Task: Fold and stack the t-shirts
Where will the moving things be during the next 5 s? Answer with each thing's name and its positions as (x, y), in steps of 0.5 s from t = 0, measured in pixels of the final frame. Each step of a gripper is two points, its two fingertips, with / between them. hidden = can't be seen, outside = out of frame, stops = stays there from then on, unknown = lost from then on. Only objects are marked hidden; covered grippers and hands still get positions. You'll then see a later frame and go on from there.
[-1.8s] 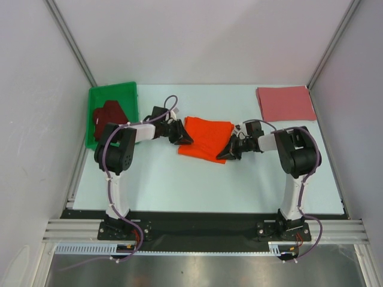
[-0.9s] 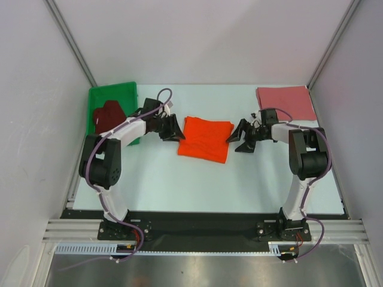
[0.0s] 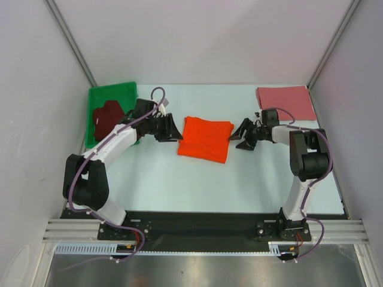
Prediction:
orange t-shirt: (206, 139) (206, 139) (206, 139) (206, 139) (207, 138) (207, 138) (208, 138) (208, 138) (208, 138) (207, 135) (216, 127)
robot's left gripper: (177, 140)/(183, 139) (194, 146)/(206, 147) (206, 167)/(214, 179) (213, 163)/(213, 174) (219, 159)/(219, 164) (220, 155)/(220, 155) (219, 144)/(219, 144) (218, 147)/(218, 147) (219, 146)/(219, 146) (219, 147)/(219, 147) (199, 130)/(209, 137)
robot's right gripper: (229, 140)/(237, 147) (232, 141)/(241, 149) (242, 139)/(254, 147) (248, 147)/(260, 156) (251, 144)/(262, 152) (239, 146)/(250, 157) (227, 137)/(236, 149) (223, 133)/(230, 147) (218, 134)/(227, 146) (220, 141)/(221, 142) (227, 118)/(227, 118)

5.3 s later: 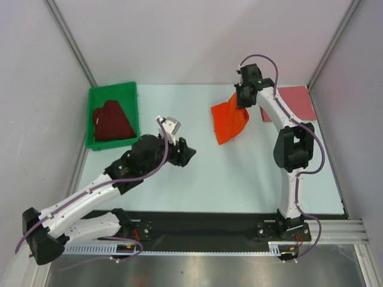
orange t-shirt: (230, 119) (250, 103) (255, 99) (258, 94) (260, 94) (263, 93) (267, 93) (271, 96) (277, 96) (280, 101) (282, 102)
robot's left gripper: (184, 145)/(195, 150) (182, 157)/(192, 163) (183, 159)/(193, 165) (184, 160)/(194, 166) (184, 161)/(194, 167) (183, 162)/(193, 168) (178, 170)/(188, 176) (175, 173)/(184, 180) stops
robot's right gripper: (240, 107)/(240, 107) (257, 91)/(257, 91) (262, 88)/(262, 88) (265, 84)/(265, 84) (266, 84)/(266, 84) (271, 83)/(271, 83) (277, 83)/(277, 83) (283, 86)/(283, 86) (291, 86)/(291, 86) (289, 94)/(289, 94) (297, 96)/(297, 96)

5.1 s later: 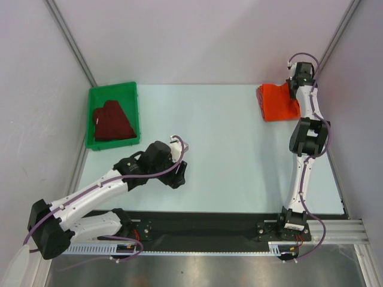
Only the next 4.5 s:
robot's left gripper: (174, 175)/(184, 181) (173, 170)/(183, 176) (170, 161)/(180, 166) (164, 162)/(175, 167) (164, 168)/(174, 171) (164, 161)/(175, 165) (161, 161)/(172, 165) (161, 164)/(175, 169) (166, 182)/(174, 182) (175, 185)/(178, 183)
robot's right gripper: (297, 97)/(297, 97) (292, 92)/(311, 89) (277, 82)/(277, 82) (263, 96)/(263, 96) (303, 95)/(303, 95) (301, 111)/(301, 111) (309, 119)/(309, 119) (268, 122)/(268, 122) (246, 168)/(247, 170) (243, 167)/(248, 176)

